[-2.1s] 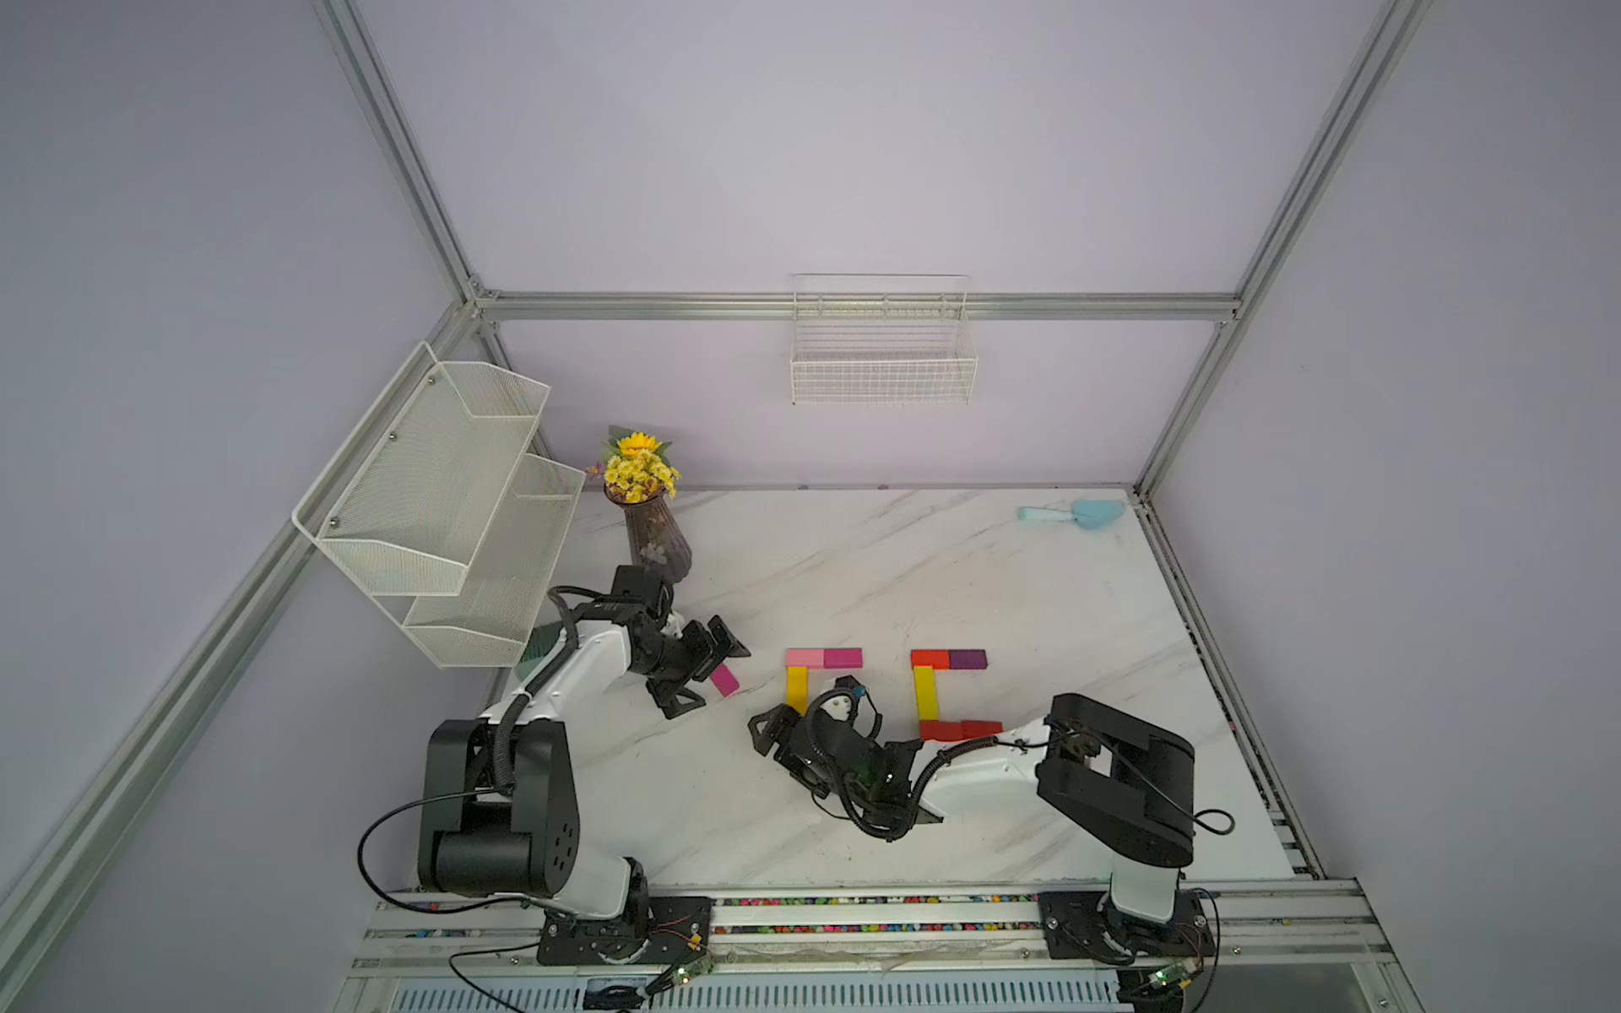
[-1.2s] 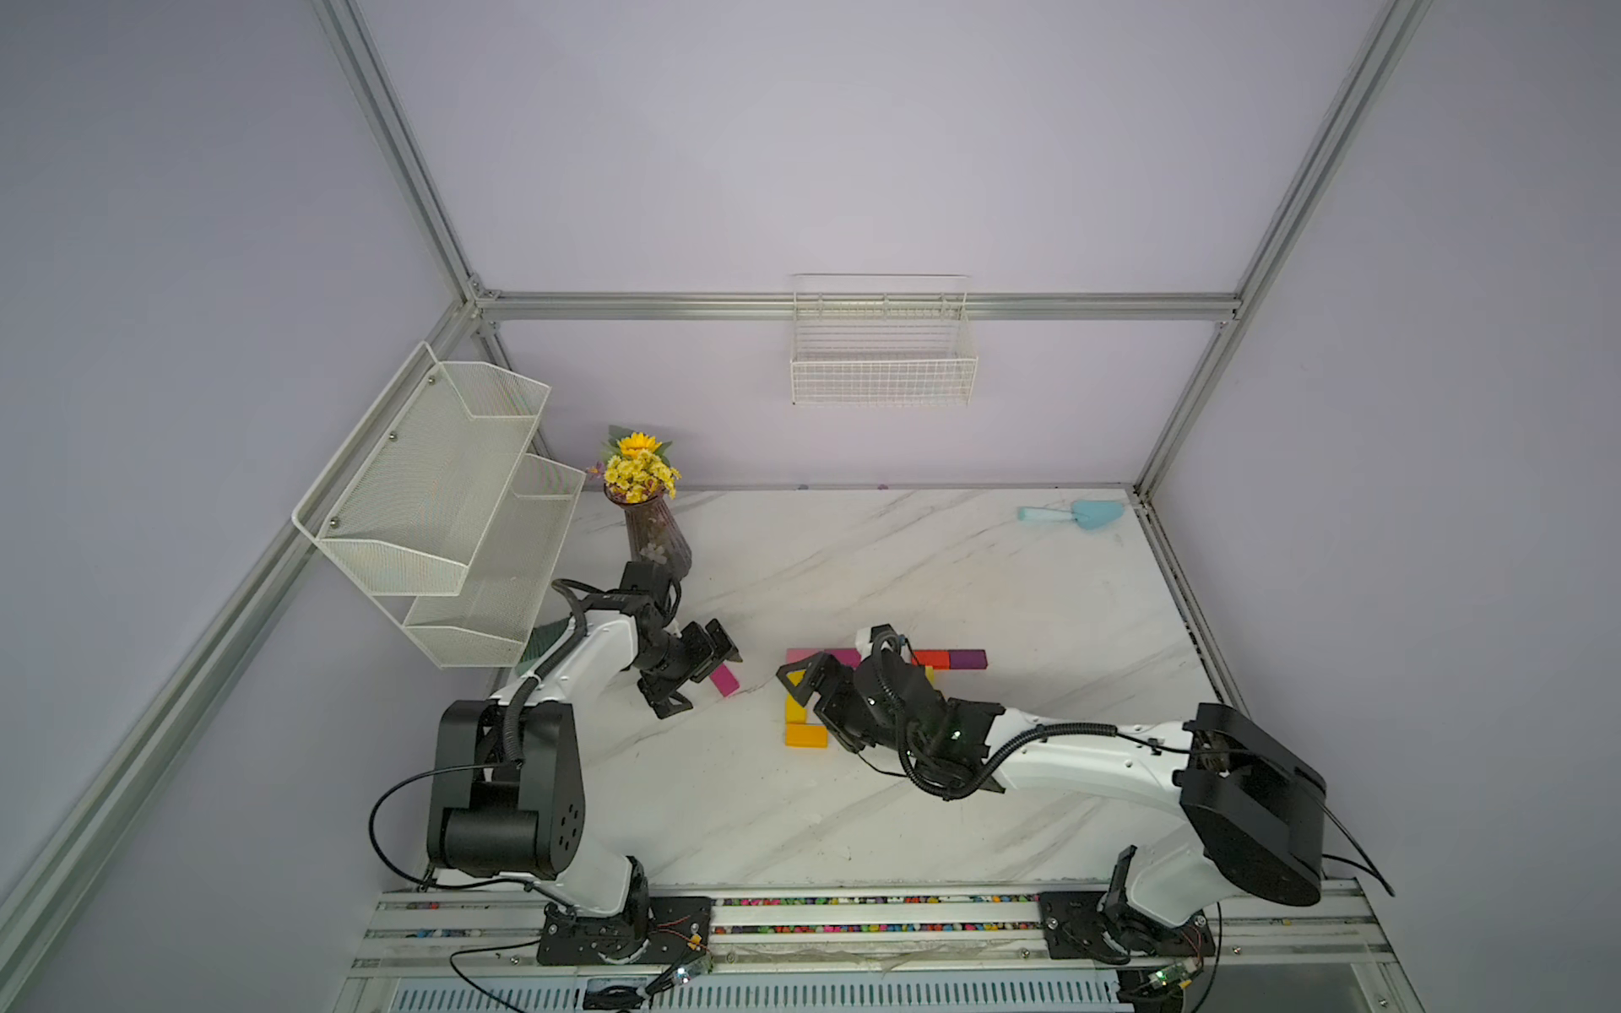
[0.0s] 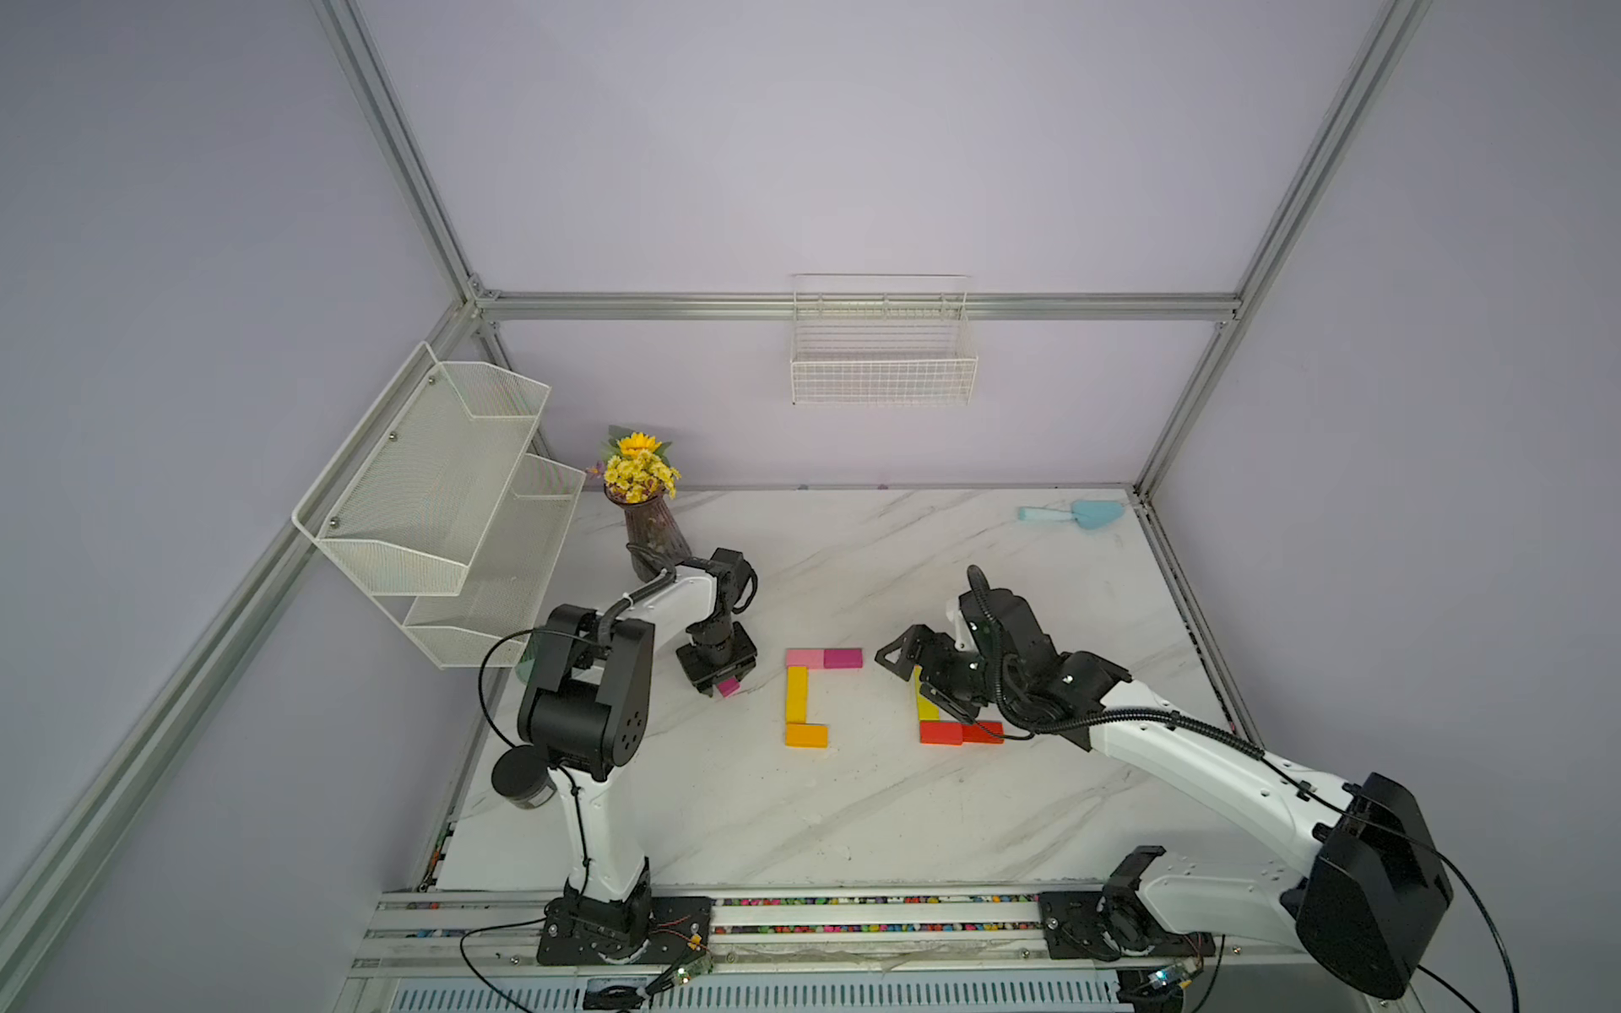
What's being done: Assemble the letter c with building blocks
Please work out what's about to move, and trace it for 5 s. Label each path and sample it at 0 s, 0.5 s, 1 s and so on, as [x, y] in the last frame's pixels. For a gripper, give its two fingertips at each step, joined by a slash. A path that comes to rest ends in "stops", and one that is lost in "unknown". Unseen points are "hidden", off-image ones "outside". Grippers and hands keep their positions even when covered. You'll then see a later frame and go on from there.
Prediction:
magenta block: [724, 681] [722, 681] [856, 661] [875, 708] [876, 727] [876, 739] [874, 739] [870, 737] hidden [861, 724] [861, 724]
robot's left gripper: [712, 694]/[739, 681] [718, 689]/[734, 681] [850, 668]/[868, 667] [866, 729]/[884, 729] [867, 752]/[888, 753] [857, 730]/[900, 729] [749, 677]/[805, 649] [722, 691]/[776, 659] stops
robot's right gripper: [878, 657]/[919, 689] [882, 660]/[924, 693] [925, 681]/[966, 718] [955, 698]/[998, 739] [959, 705]/[1003, 746] [957, 706]/[998, 749] [877, 737]/[925, 770] [836, 721]/[882, 753] [799, 719]/[843, 750] [808, 661]/[850, 694] [812, 668]/[859, 694]

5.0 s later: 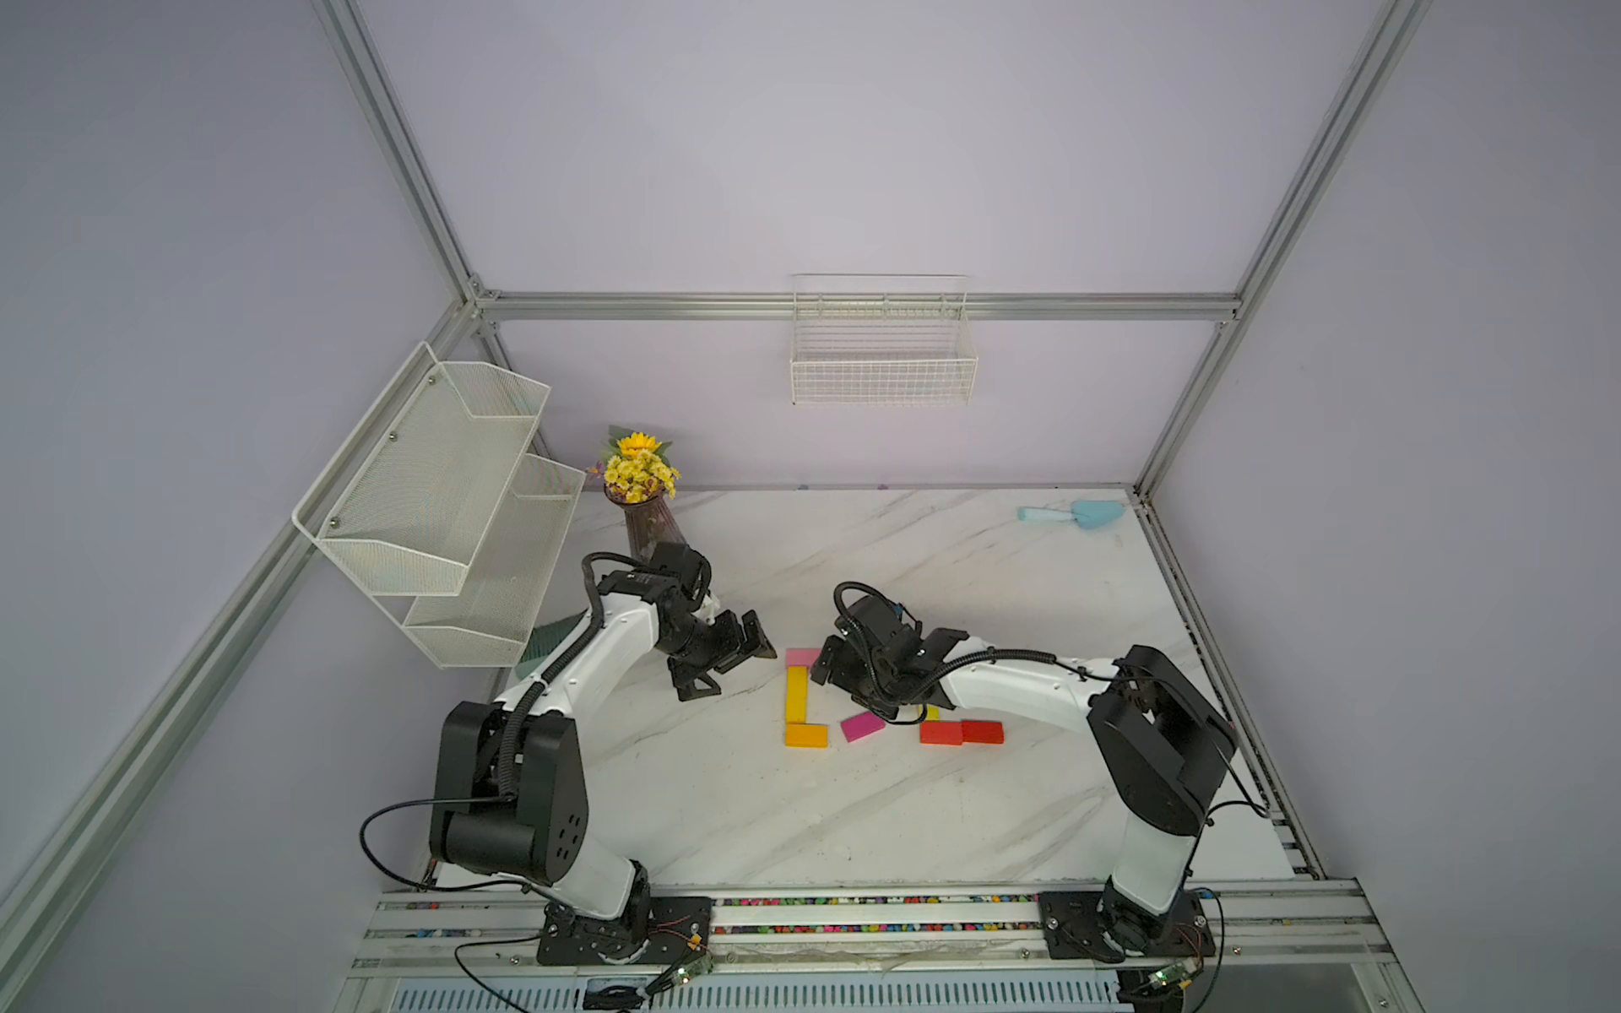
robot's left gripper: [723, 689]/[776, 656] [725, 691]/[777, 657] [727, 690]/[779, 656] [730, 683]/[781, 649] [730, 682]/[781, 648] [730, 682]/[781, 648] [729, 682]/[780, 648] [730, 682]/[781, 648] [732, 698]/[781, 662] [734, 721]/[781, 680] [725, 712]/[768, 668]
robot's right gripper: [813, 669]/[860, 695] [813, 675]/[861, 699] [810, 685]/[858, 709] [808, 693]/[857, 717] [823, 687]/[873, 713] [841, 707]/[892, 732] [829, 712]/[879, 737] [820, 711]/[870, 736] [816, 709]/[865, 734] [799, 722]/[849, 746] [760, 754]/[808, 779]

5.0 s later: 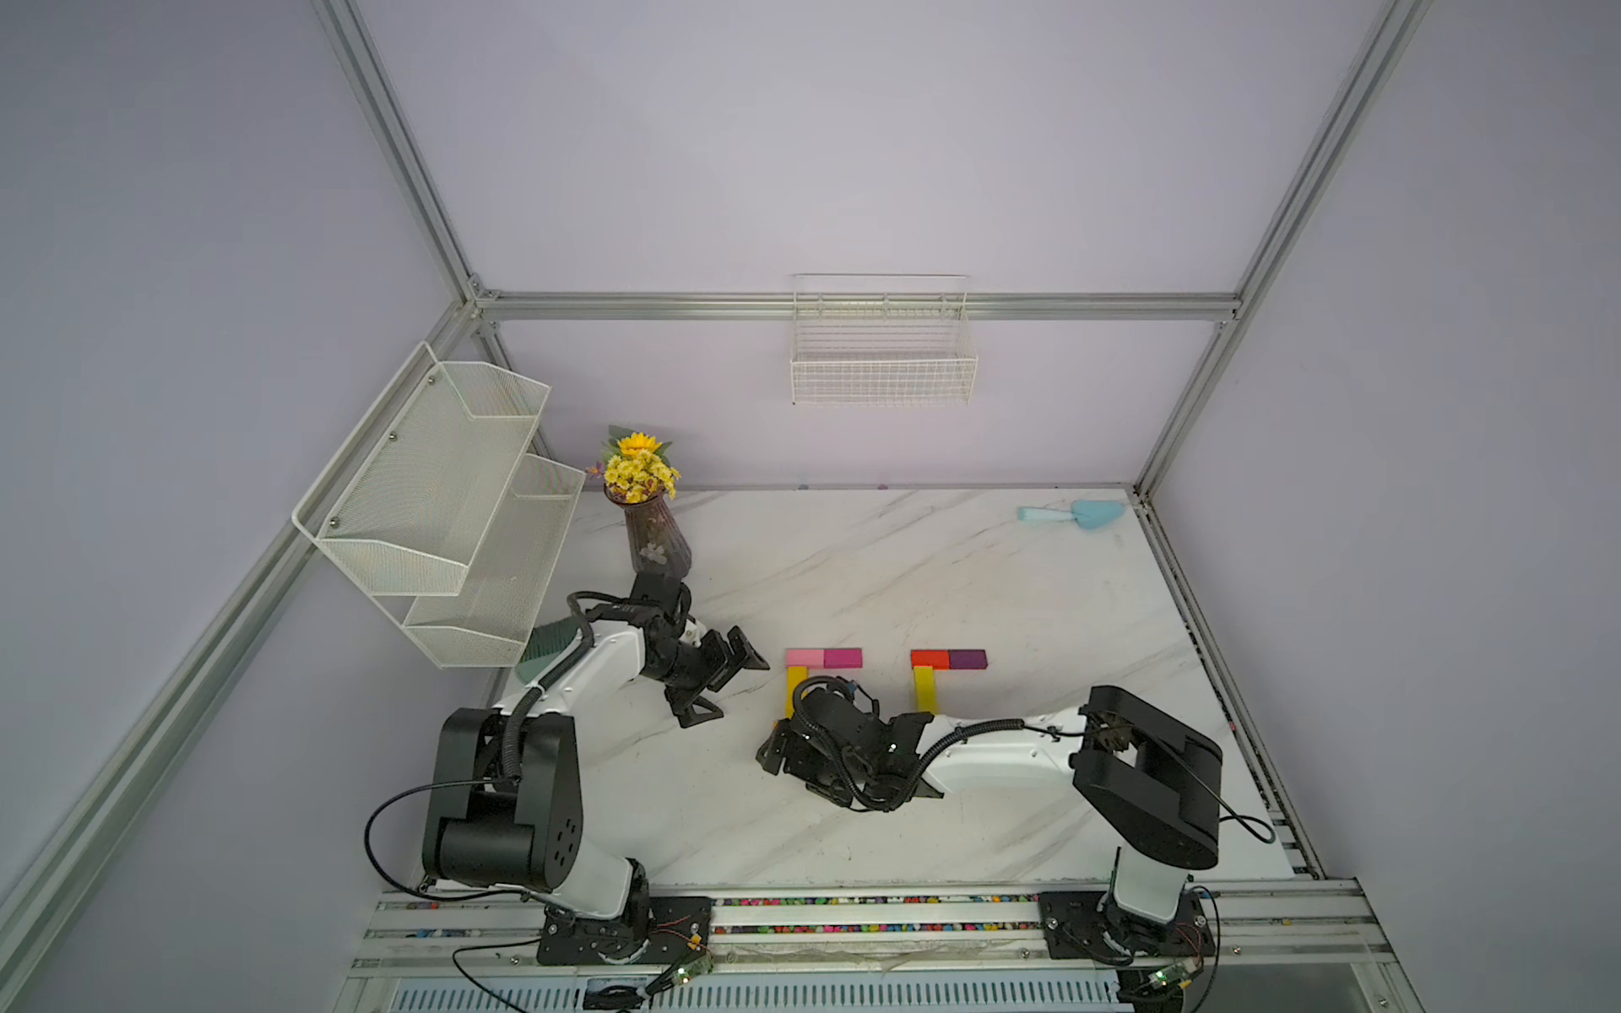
robot's left gripper: [725, 712]/[768, 668] [732, 722]/[773, 677] [743, 736]/[784, 691] [758, 734]/[799, 689] [766, 732]/[808, 688] [771, 739]/[813, 695] stops
robot's right gripper: [760, 754]/[808, 779] [791, 739]/[837, 769] [806, 716]/[849, 748] [824, 712]/[866, 745] [833, 698]/[874, 732] [821, 698]/[863, 730] [820, 698]/[862, 730] [821, 697]/[863, 729] [823, 697]/[865, 729] stops

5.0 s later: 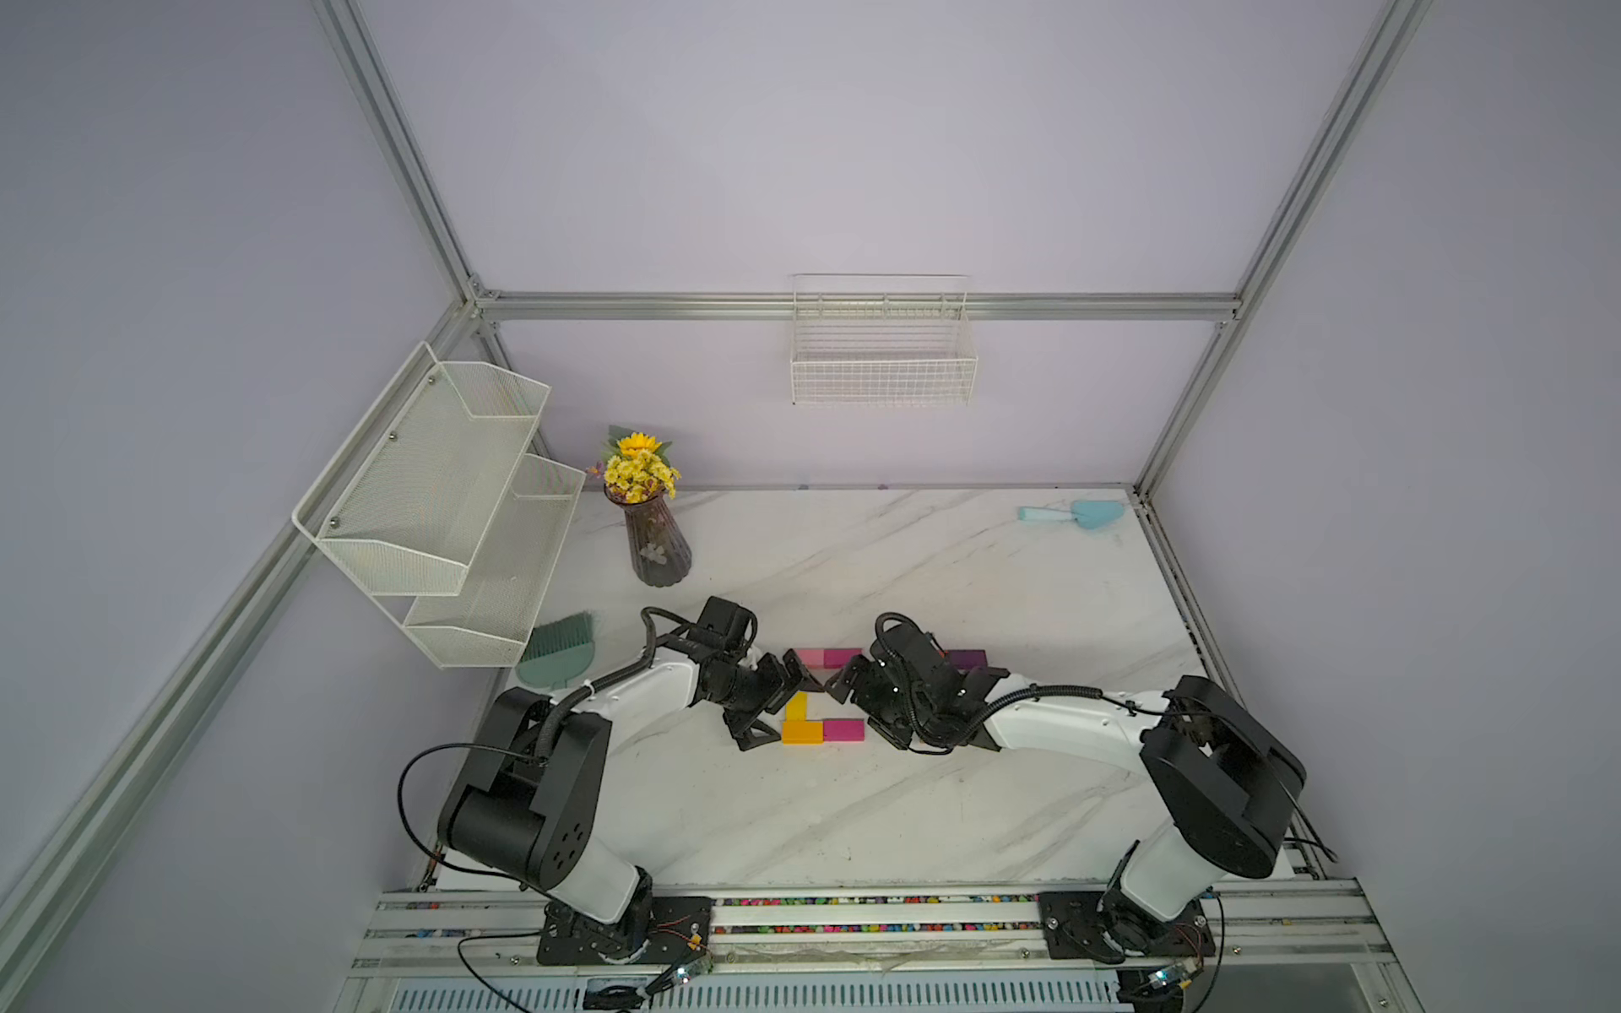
robot's left gripper: [781, 735]/[823, 691] [774, 730]/[815, 685] [752, 707]/[792, 663] [747, 712]/[790, 670] [738, 694]/[781, 653] [729, 693]/[771, 648] [725, 688]/[767, 642] [647, 608]/[704, 575] [600, 657]/[669, 642] [595, 652]/[658, 637] [608, 623]/[671, 614]
robot's right gripper: [827, 686]/[868, 720] [829, 681]/[869, 715] [833, 669]/[872, 704] [812, 661]/[853, 693] [792, 665]/[838, 689] [862, 645]/[904, 674] [895, 682]/[941, 707] [974, 604]/[1034, 626] [1084, 610]/[1145, 640] [1057, 612]/[1114, 631] [1036, 607]/[1092, 618]

